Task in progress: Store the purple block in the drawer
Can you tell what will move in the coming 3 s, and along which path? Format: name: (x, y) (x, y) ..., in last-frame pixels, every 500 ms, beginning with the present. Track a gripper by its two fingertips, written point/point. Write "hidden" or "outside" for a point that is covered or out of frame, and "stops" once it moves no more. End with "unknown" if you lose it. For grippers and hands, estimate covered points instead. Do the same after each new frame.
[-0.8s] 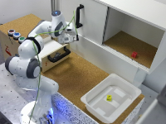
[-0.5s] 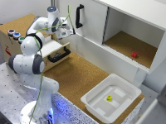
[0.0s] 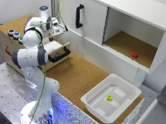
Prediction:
purple block: (51, 39) (47, 43) (45, 47) (46, 49) stops
gripper: (53, 35)/(49, 36) (47, 38)/(44, 40) (47, 44)/(44, 45) (48, 42)/(43, 45) (49, 35)/(41, 39) (54, 36)/(44, 39) (61, 43)/(51, 44)

